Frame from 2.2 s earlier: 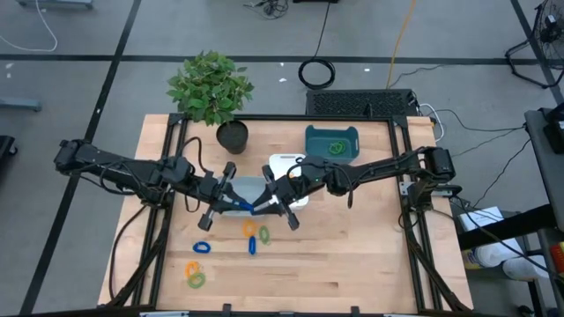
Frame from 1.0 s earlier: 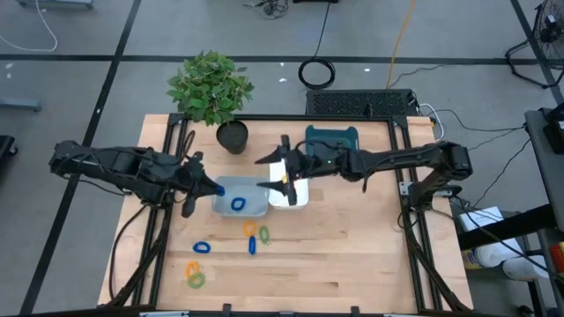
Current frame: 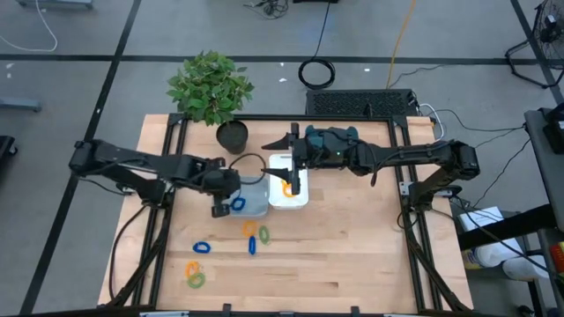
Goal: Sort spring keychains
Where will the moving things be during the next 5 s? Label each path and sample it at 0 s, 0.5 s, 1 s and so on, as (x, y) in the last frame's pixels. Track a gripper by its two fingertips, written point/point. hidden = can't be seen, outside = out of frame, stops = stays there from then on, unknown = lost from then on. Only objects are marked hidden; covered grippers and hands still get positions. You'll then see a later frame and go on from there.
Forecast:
robot's left gripper: (233, 190)/(233, 191) (238, 187)/(238, 189) (235, 188)/(236, 190) (234, 192)/(234, 193) (239, 187)/(241, 201) (236, 190)/(239, 207) (221, 221)/(225, 240) (197, 250)/(202, 268) (189, 268)/(185, 290) (199, 264)/(193, 285) (200, 262)/(195, 281)
robot's right gripper: (261, 168)/(262, 148) (265, 166)/(266, 145) (269, 164)/(270, 143) stops

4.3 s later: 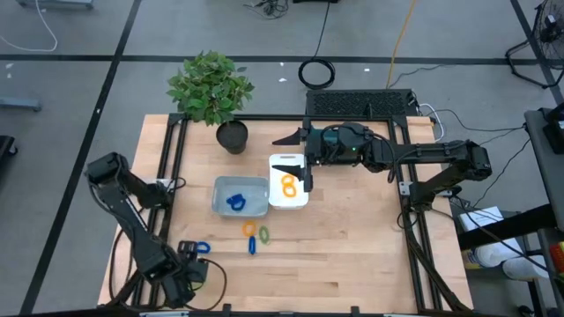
green spring keychain: (196, 280) hidden hidden hidden hidden hidden hidden hidden (232, 255) (239, 230) (253, 198)
robot's left gripper: (194, 267)/(189, 288) (200, 263)/(195, 282) (200, 264)/(196, 280) (204, 272)/(202, 281) (209, 275)/(208, 280) (209, 277)/(209, 278) (214, 274)/(214, 274) (228, 271)/(228, 271) (231, 254)/(231, 255) (237, 223)/(237, 224) (250, 191)/(250, 191)
robot's right gripper: (272, 164)/(272, 143) (272, 165)/(272, 144) (272, 168)/(272, 147) (272, 169)/(272, 147) (272, 169)/(272, 148) (272, 170)/(272, 149) (274, 169)/(274, 148) (277, 167)/(277, 145) (277, 167)/(277, 145) (278, 170)/(277, 148) (279, 182)/(277, 160)

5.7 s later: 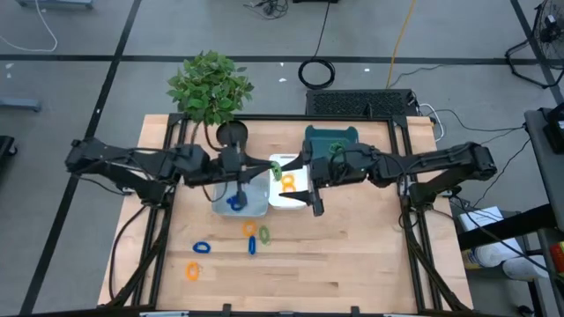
green spring keychain: (276, 171) (279, 171) (286, 173) (313, 156) (325, 125) hidden hidden hidden hidden hidden hidden
robot's left gripper: (275, 162)/(275, 162) (277, 164)/(277, 164) (274, 171)/(275, 178) (269, 180)/(269, 196) (270, 182)/(269, 199) (270, 179)/(270, 195) (270, 180)/(269, 196) (269, 180)/(269, 196) (269, 180)/(269, 196) (269, 181)/(269, 196) (269, 185)/(267, 201)
robot's right gripper: (278, 193)/(275, 171) (278, 189)/(276, 175) (283, 182)/(283, 182) (312, 162)/(312, 162) (322, 127)/(322, 126) (326, 123)/(326, 123) (328, 130)/(328, 130) (327, 139)/(327, 139) (328, 142)/(328, 142) (328, 148)/(327, 142) (326, 144)/(326, 134)

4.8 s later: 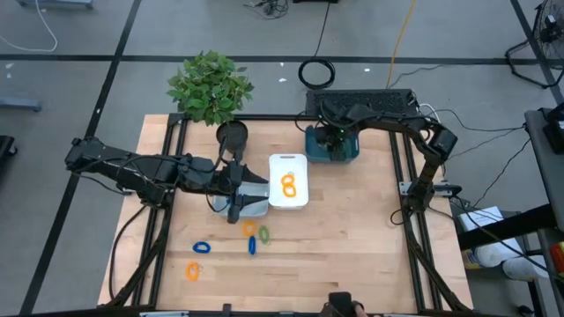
robot's left gripper: (269, 181)/(269, 196) (268, 186)/(266, 203) (270, 193)/(265, 216) (271, 210)/(267, 230) (266, 219)/(263, 237) (265, 231)/(262, 249) (264, 231)/(262, 248) (263, 238)/(262, 246) (262, 241)/(262, 245) (262, 244)/(262, 244) (266, 251)/(266, 251)
robot's right gripper: (328, 149)/(327, 140) (326, 136)/(327, 124) (307, 117)/(312, 106) (305, 110)/(311, 98) (304, 108)/(310, 95) (309, 102)/(315, 88) (311, 102)/(317, 88) stops

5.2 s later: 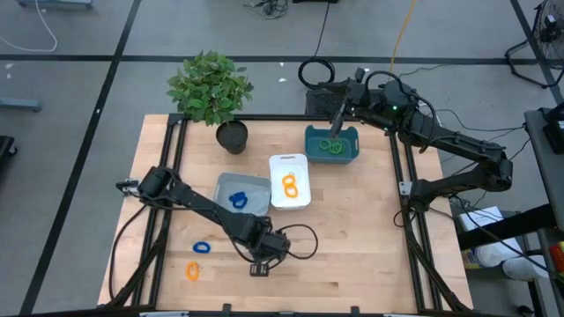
green spring keychain: hidden hidden hidden hidden hidden hidden (263, 222) (266, 197) (276, 195) (278, 197) (280, 198)
robot's left gripper: (267, 251)/(267, 251) (268, 246)/(267, 257) (262, 238)/(261, 253) (260, 243)/(260, 246) (258, 243)/(258, 243) (260, 245)/(260, 245) (265, 226)/(265, 226) (268, 200)/(268, 201) (276, 200)/(276, 201) (281, 201)/(281, 202) (283, 201)/(283, 202)
robot's right gripper: (311, 98)/(318, 84) (311, 98)/(318, 84) (311, 98)/(318, 84) (311, 98)/(318, 84) (311, 98)/(318, 84) (308, 107)/(314, 93) (304, 138)/(307, 123) (301, 158)/(302, 142) (301, 187)/(299, 171) (295, 199)/(293, 183) (282, 205)/(280, 190)

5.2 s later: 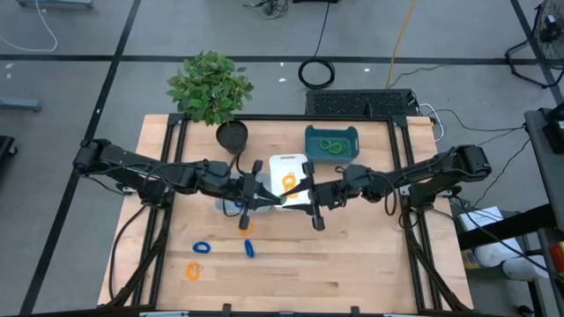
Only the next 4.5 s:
green spring keychain: (281, 199) (290, 196) (299, 194) (306, 192) hidden hidden hidden hidden hidden hidden
robot's left gripper: (283, 201)/(283, 202) (283, 201)/(282, 204) (284, 197)/(281, 212) (272, 198)/(267, 220) (261, 208)/(255, 227) stops
robot's right gripper: (282, 206)/(280, 196) (282, 204)/(282, 203) (295, 197)/(295, 197) (304, 194)/(304, 194) (319, 196)/(319, 196) (327, 159)/(327, 159) (327, 137)/(327, 137) (328, 131)/(328, 131) (320, 139)/(320, 139) (322, 147)/(322, 146)

